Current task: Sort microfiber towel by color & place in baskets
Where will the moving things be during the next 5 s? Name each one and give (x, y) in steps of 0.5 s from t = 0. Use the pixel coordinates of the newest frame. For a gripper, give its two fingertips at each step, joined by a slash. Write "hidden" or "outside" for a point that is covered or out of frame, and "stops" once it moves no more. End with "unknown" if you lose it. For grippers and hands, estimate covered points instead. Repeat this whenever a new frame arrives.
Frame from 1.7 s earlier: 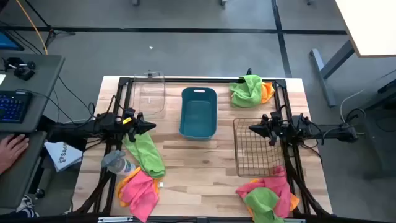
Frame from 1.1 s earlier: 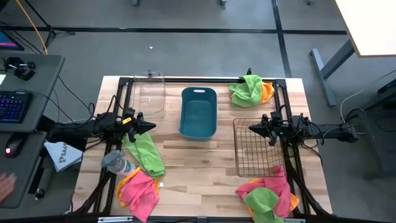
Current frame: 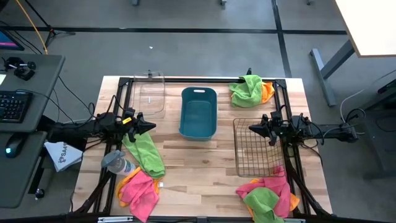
green microfiber towel: (144, 151) (144, 151) (144, 151) (144, 151) (144, 151) (144, 151) (148, 147) (158, 137) (167, 128) (169, 117) (158, 106)
robot's left gripper: (156, 126)/(156, 126) (156, 126)/(156, 126) (149, 109)/(149, 109) (170, 110)/(170, 110) (166, 134)/(165, 135) (151, 139)/(152, 147) (148, 138)/(151, 145) (147, 144)/(149, 151) (152, 141)/(152, 141) (149, 72)/(149, 72) (147, 84)/(147, 84)

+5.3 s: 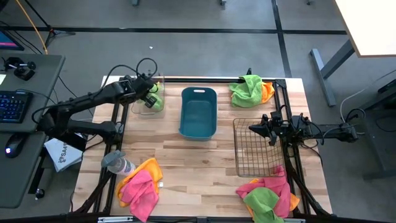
green microfiber towel: (247, 92) (247, 92) (247, 92) (247, 92) (247, 92) (247, 92) (246, 93) (241, 87) (220, 79) (174, 89) (181, 98)
robot's left gripper: (144, 88)/(144, 88) (143, 88)/(146, 91) (168, 82)/(171, 85) (184, 81)/(184, 83) (180, 67)/(180, 69) (164, 70)/(161, 74) (146, 72)/(144, 78) (147, 67)/(147, 73) (168, 68)/(169, 73) (165, 70)/(166, 78) (172, 78)/(174, 89)
robot's right gripper: (249, 128)/(249, 128) (249, 128)/(249, 128) (249, 128)/(249, 128) (259, 103)/(259, 103) (258, 88)/(259, 88) (251, 92)/(259, 95) (249, 98)/(256, 100) (247, 79)/(247, 79) (220, 63)/(220, 63) (184, 75)/(184, 75) (185, 79)/(185, 79)

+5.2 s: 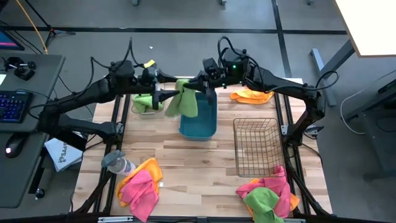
green microfiber towel: (183, 100) (190, 106) (165, 94) (140, 89) (145, 98) (145, 98) (145, 98) (146, 98) (146, 98) (149, 99) (149, 99)
robot's left gripper: (178, 80)/(179, 91) (188, 88)/(188, 98) (161, 74)/(161, 74) (143, 75)/(143, 75) (148, 82)/(148, 82) (147, 91)/(147, 92) (146, 85)/(151, 89) (131, 95)/(137, 98) (134, 97)/(139, 102) (149, 92)/(153, 97) (148, 99)/(152, 104)
robot's right gripper: (185, 85)/(185, 85) (185, 92)/(185, 92) (197, 76)/(199, 68) (213, 70)/(219, 60) (213, 72)/(219, 61) (213, 73)/(219, 63) (213, 73)/(219, 63) (213, 75)/(219, 65) (210, 79)/(215, 69) stops

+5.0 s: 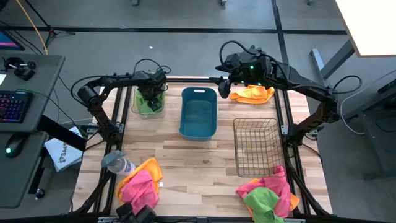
green microfiber towel: (264, 206) (264, 206) (264, 206) (264, 206) (264, 206) (264, 205) (251, 196) (219, 174) (184, 120) (186, 116) (188, 111)
robot's left gripper: (148, 99)/(151, 104) (147, 84)/(150, 89) (159, 89)/(162, 93) (173, 90)/(174, 96) (179, 92)/(179, 97) (187, 103)/(183, 109) (186, 104)/(181, 109) (161, 80)/(159, 88) (162, 91)/(159, 101) (184, 99)/(179, 108) (197, 109)/(190, 114)
robot's right gripper: (209, 79)/(215, 69) (209, 78)/(215, 69) (220, 101)/(224, 92) (242, 162)/(246, 153) (255, 211)/(262, 200) (263, 214)/(270, 205) (260, 207)/(261, 206) (233, 151)/(233, 151) (184, 98)/(184, 98) (181, 100)/(181, 100) (187, 93)/(187, 93)

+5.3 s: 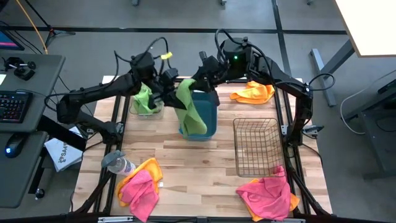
green microfiber towel: (189, 109) (165, 83) (149, 66) (148, 78) (148, 86) (148, 94) stops
robot's left gripper: (188, 107)/(187, 108) (167, 68)/(167, 68) (152, 54)/(152, 55) (149, 76)/(149, 76) (145, 94)/(145, 94) (146, 100)/(146, 100) (145, 105)/(145, 106) (148, 94)/(150, 98) (147, 83)/(151, 89) (164, 78)/(167, 82) (156, 81)/(158, 86)
robot's right gripper: (185, 87)/(184, 85) (191, 68)/(196, 55) (199, 73)/(204, 60) (199, 73)/(204, 60) (199, 73)/(203, 60) (198, 78)/(202, 66) (197, 81)/(201, 69) (197, 81)/(200, 69) (201, 77)/(206, 64) (229, 82)/(237, 74) (252, 89)/(262, 88)

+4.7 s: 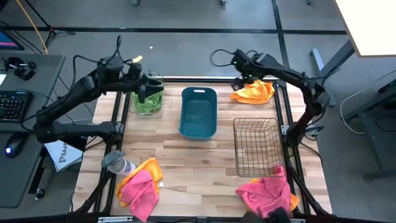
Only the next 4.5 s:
orange microfiber towel: (254, 93) (254, 93) (249, 87) (243, 81) (230, 89) (212, 105) (194, 121) (196, 121) stops
robot's left gripper: (161, 83)/(163, 88) (155, 81)/(157, 85) (155, 81)/(157, 85) (149, 73)/(150, 79) (147, 71)/(148, 78) (146, 68)/(147, 75) (146, 68)/(147, 75) (164, 114)/(165, 118) (146, 145)/(150, 152) (141, 161)/(146, 167)
robot's right gripper: (240, 85)/(249, 80) (254, 90)/(263, 90) (254, 99)/(262, 99) (251, 102)/(251, 102) (233, 71)/(233, 71) (204, 106)/(204, 106) (198, 116)/(203, 110) (199, 103)/(204, 91) (208, 92)/(214, 80) (212, 93)/(217, 81)

